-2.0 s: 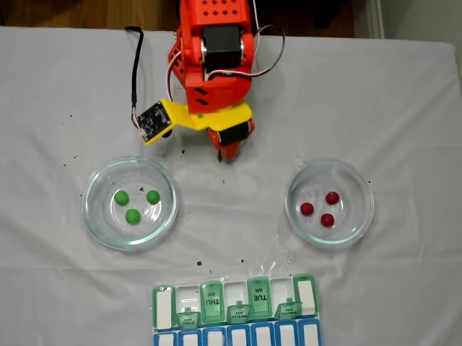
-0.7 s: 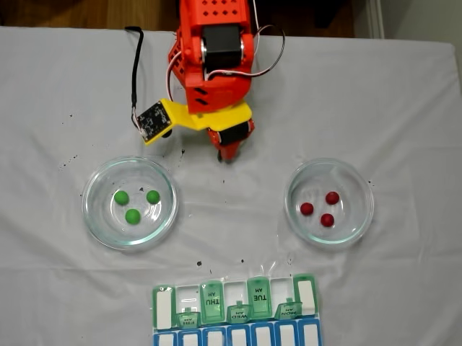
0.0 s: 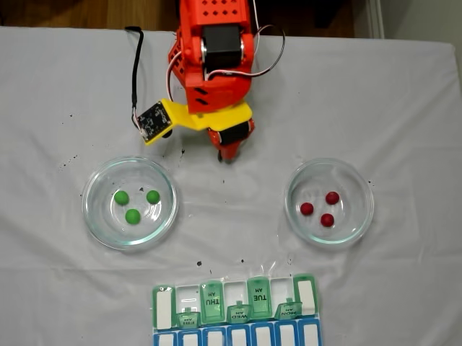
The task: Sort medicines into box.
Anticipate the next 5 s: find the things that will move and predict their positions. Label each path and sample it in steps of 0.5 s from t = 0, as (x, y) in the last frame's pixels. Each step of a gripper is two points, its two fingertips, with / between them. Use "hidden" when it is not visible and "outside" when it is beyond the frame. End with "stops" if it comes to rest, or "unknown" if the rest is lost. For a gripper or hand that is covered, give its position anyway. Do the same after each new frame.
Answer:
gripper: (217, 147)/(217, 147) (225, 147)/(225, 147) (256, 167)/(256, 167) (299, 166)/(299, 166) (325, 179)/(325, 179) (348, 188)/(348, 188) (343, 183)/(350, 186) (343, 186)/(362, 194) (322, 193)/(339, 203) (331, 196)/(350, 206) (331, 190)/(351, 200)

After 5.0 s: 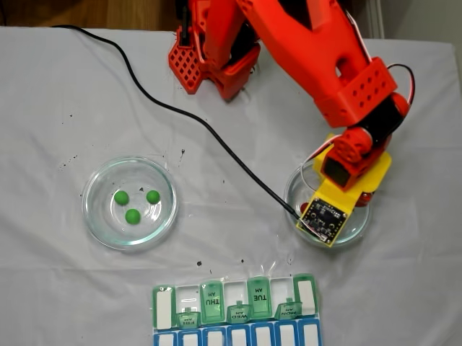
gripper: (331, 190)/(351, 200) (331, 193)/(347, 202) (329, 195)/(346, 204) (324, 191)/(341, 200) (324, 191)/(331, 195) (317, 240)/(324, 247) (294, 267)/(298, 275) (277, 275)/(281, 284) (284, 290)/(288, 299) (288, 284)/(299, 305) (299, 241)/(300, 242)

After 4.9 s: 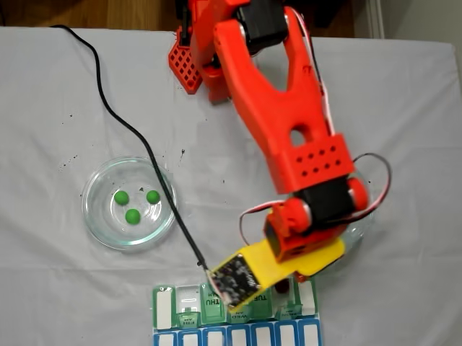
gripper: (292, 252)/(292, 253) (327, 208)/(330, 209) (328, 205)/(343, 211) (328, 209)/(344, 215) (328, 213)/(345, 219) (325, 216)/(343, 222) (320, 209)/(328, 212) (311, 232)/(317, 239) (257, 266)/(260, 275) (241, 274)/(244, 282) (241, 289)/(244, 298)

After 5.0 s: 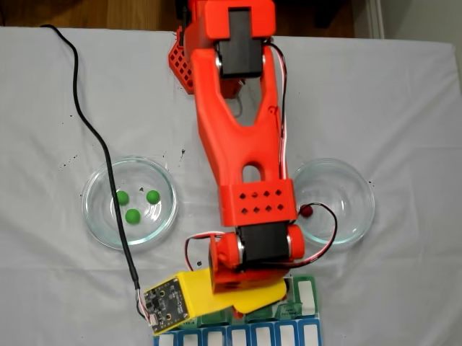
gripper: (241, 289)/(244, 298) (239, 300)/(244, 313) (246, 275)/(256, 290) (309, 229)/(314, 232) (312, 205)/(332, 213) (305, 208)/(329, 217) (301, 211)/(326, 219) (299, 211)/(318, 218) (297, 207)/(304, 210) (269, 252)/(274, 260) (181, 266)/(184, 275)

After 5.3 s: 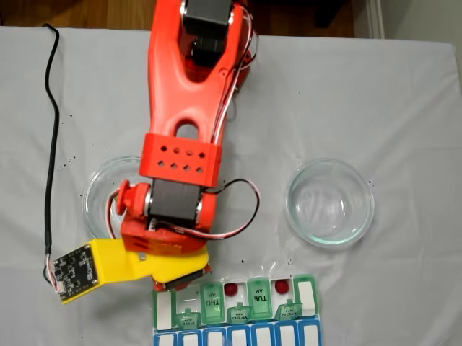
gripper: (174, 269)/(178, 278) (181, 294)/(185, 303) (194, 298)/(204, 318) (178, 271)/(181, 276) (157, 208)/(157, 208) (141, 181)/(157, 198) (144, 184)/(158, 201) (146, 184)/(163, 205) (146, 188)/(163, 209) (157, 179)/(172, 197) (159, 181)/(169, 195)

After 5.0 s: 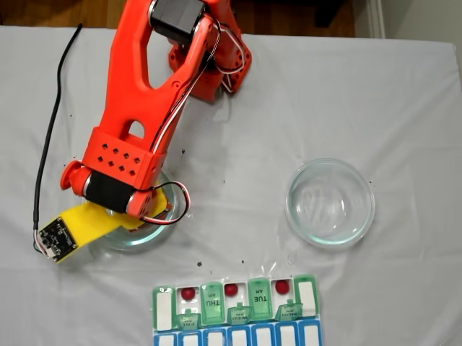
green pill: hidden hidden hidden hidden (249, 257) (270, 271) (279, 287) (288, 291) (289, 298) (284, 298) (284, 298)
gripper: (159, 181)/(169, 195) (164, 177)/(170, 185) (156, 190)/(161, 196) (136, 221)/(141, 229) (254, 254)/(260, 261) (272, 268)/(278, 275) (280, 281)/(286, 288) (290, 289)/(297, 295) (288, 296)/(303, 310) (265, 263)/(265, 264) (180, 240)/(180, 240)

